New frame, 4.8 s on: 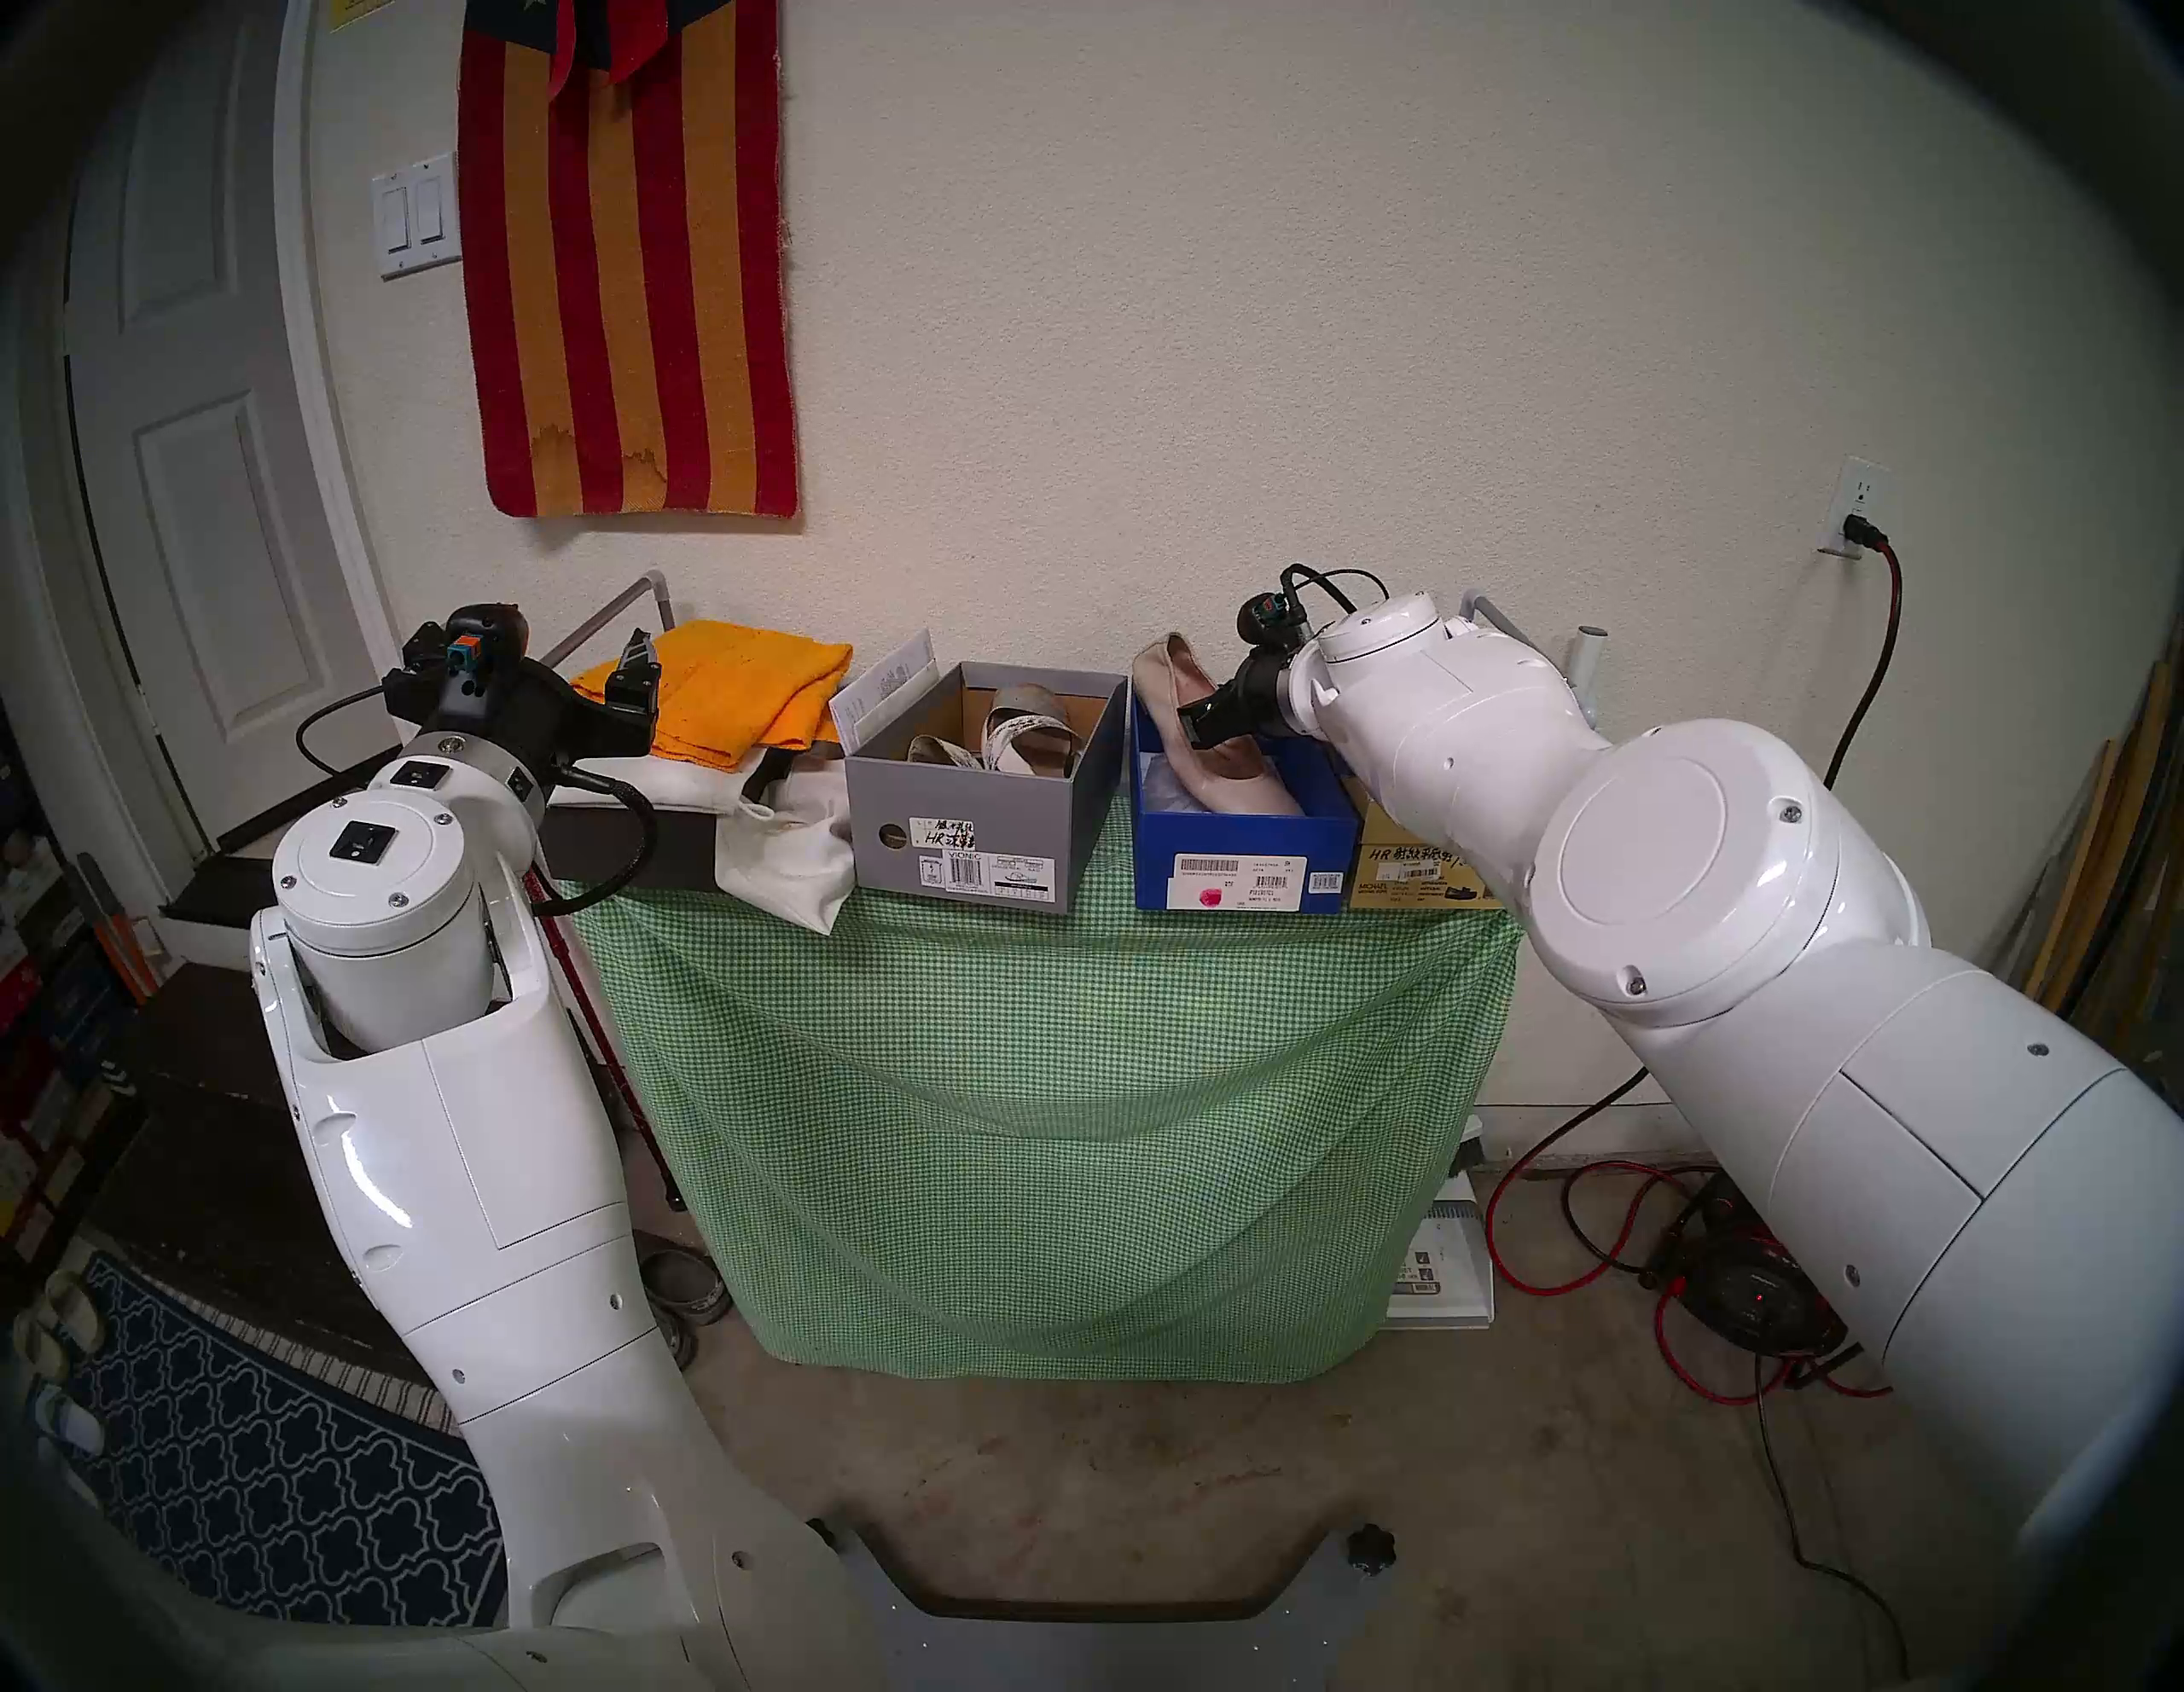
robot's right gripper: (1226, 704)/(1223, 705) (1250, 690)/(1184, 727) (1256, 692)/(1190, 731) (1285, 688)/(1219, 727) (1272, 707)/(1208, 749) (1258, 731)/(1196, 775) (1252, 747)/(1192, 794) (1231, 772)/(1215, 784) (1216, 769)/(1200, 778) (1209, 783)/(1193, 788) (1219, 806)/(1204, 809)

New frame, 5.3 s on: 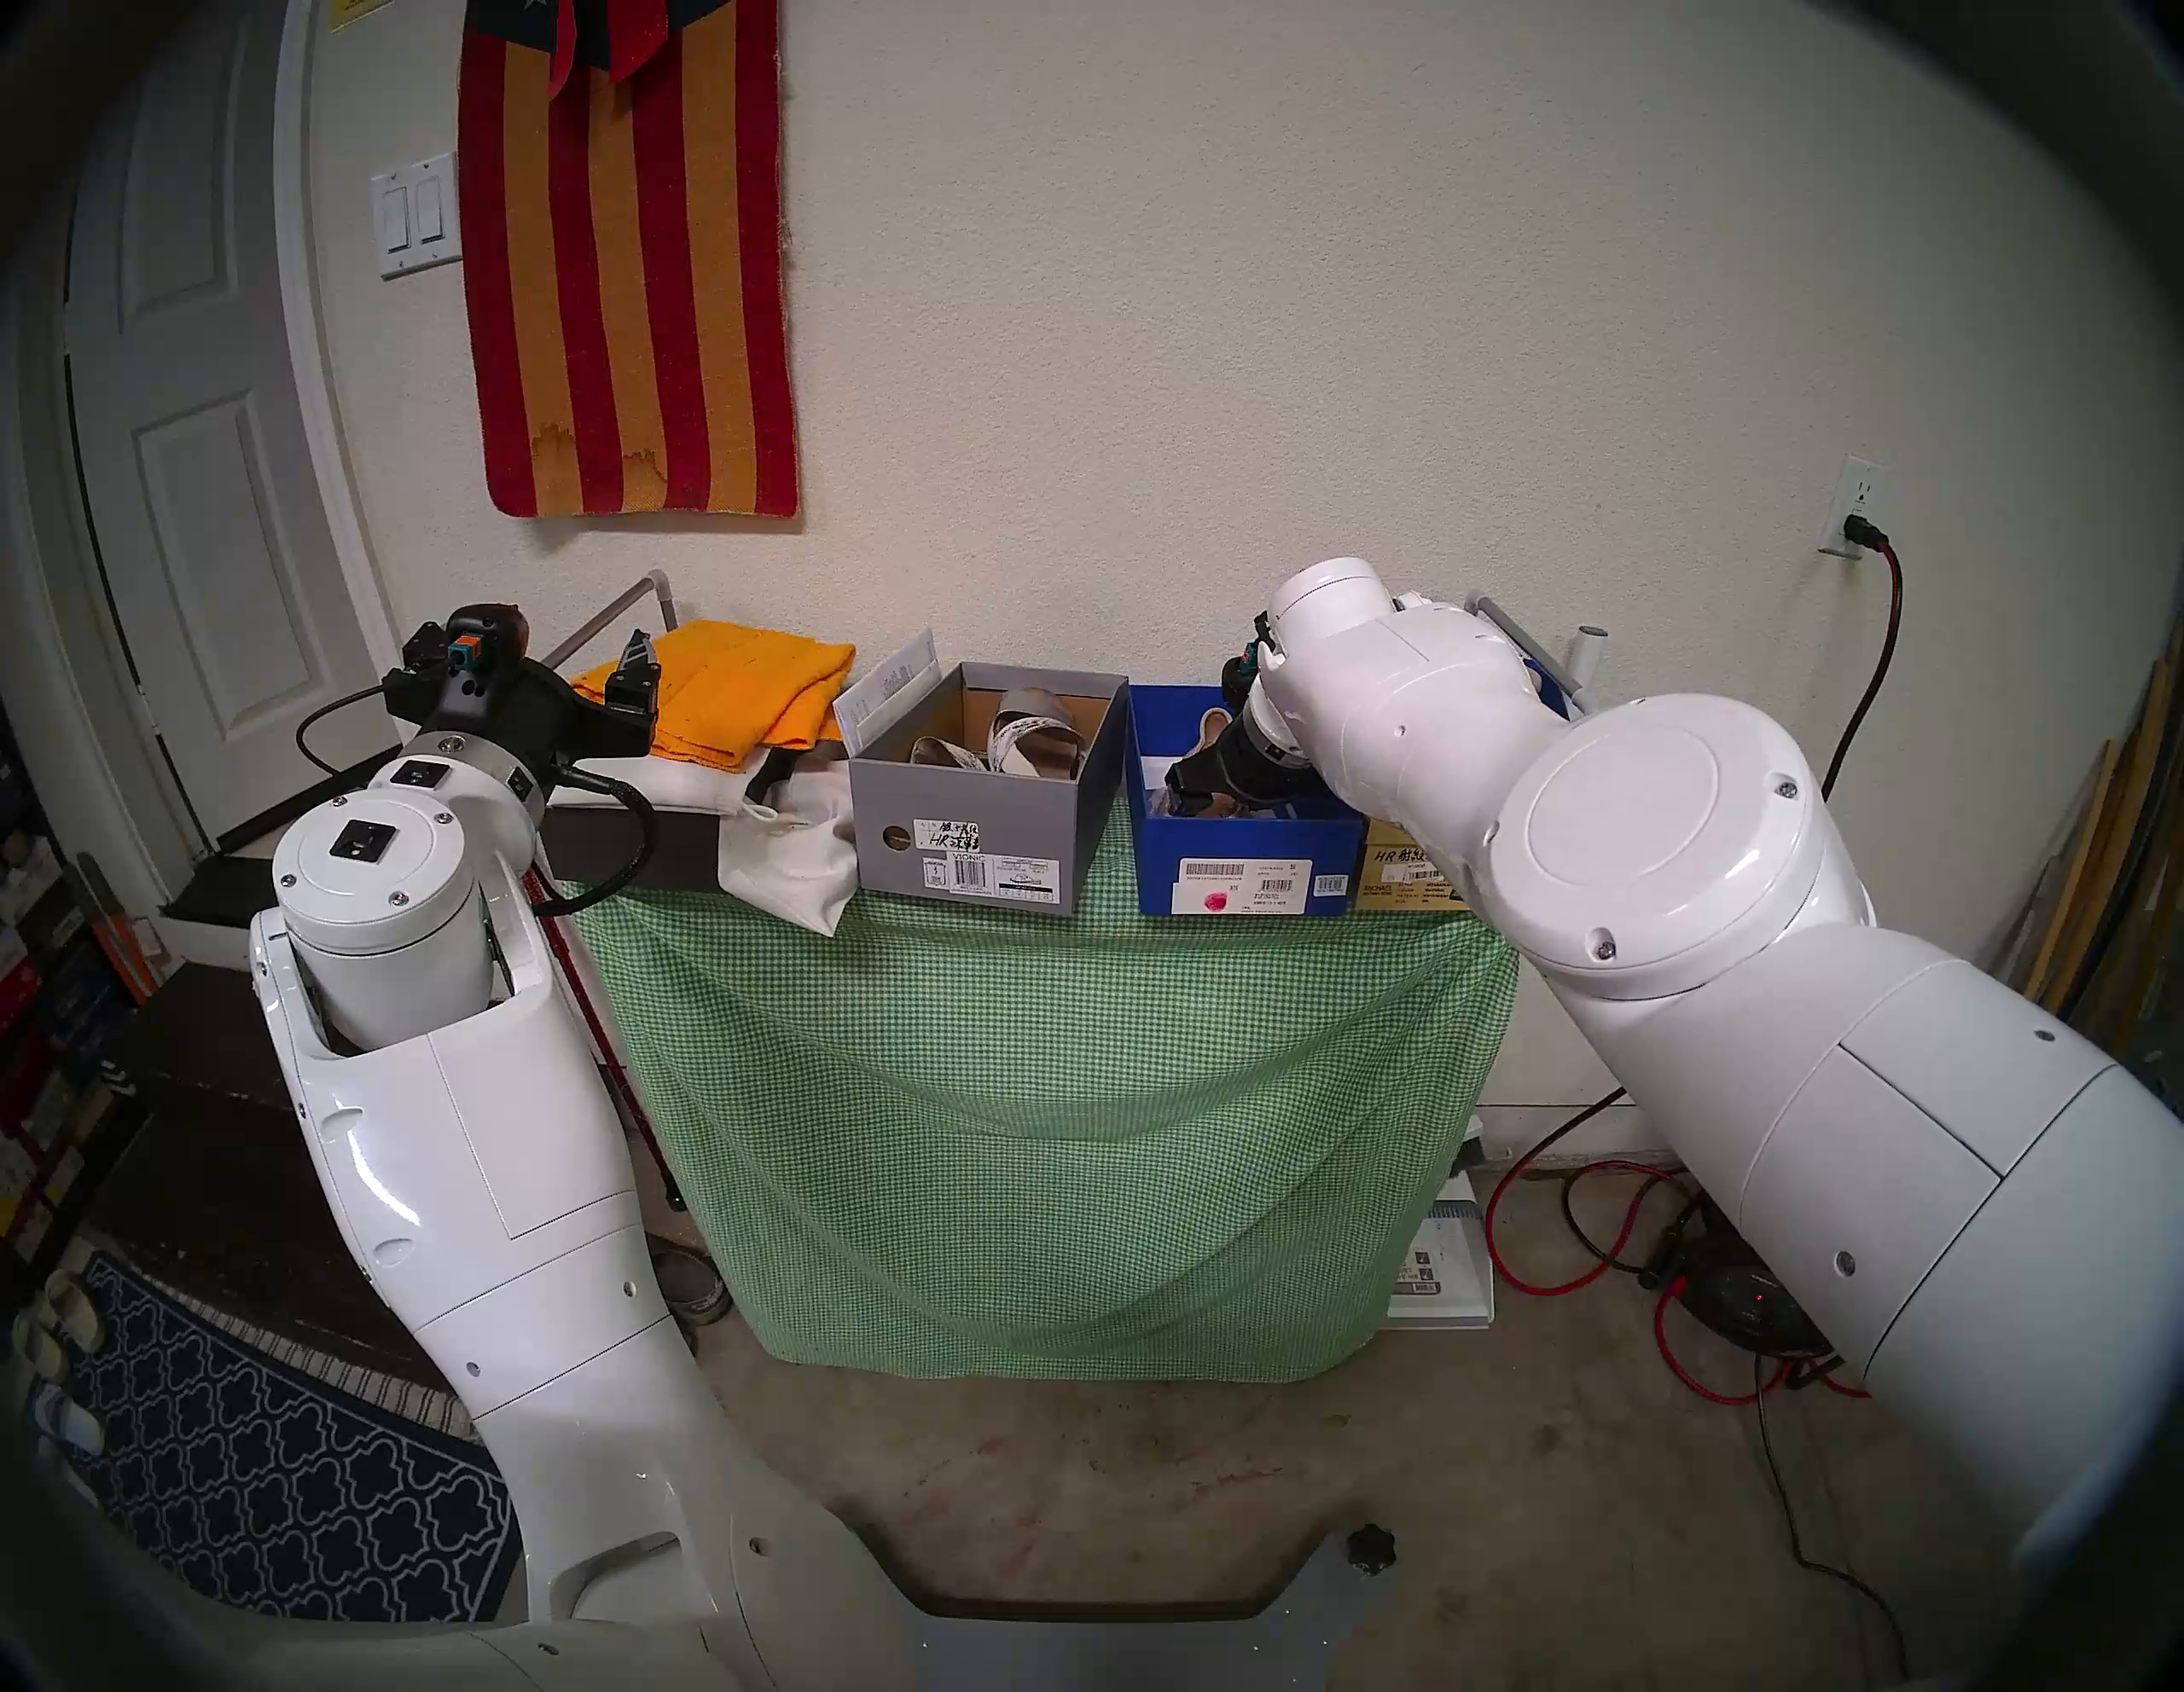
robot's right gripper: (1230, 820)/(1215, 822) (1259, 812)/(1187, 831) (1247, 779)/(1172, 801) (1270, 703)/(1193, 722) (1310, 627)/(1228, 641) (1359, 634)/(1275, 643) (1431, 654)/(1345, 661) (1462, 684)/(1375, 690) (1446, 719)/(1357, 711) (1399, 716)/(1387, 713) (1390, 709)/(1380, 707)

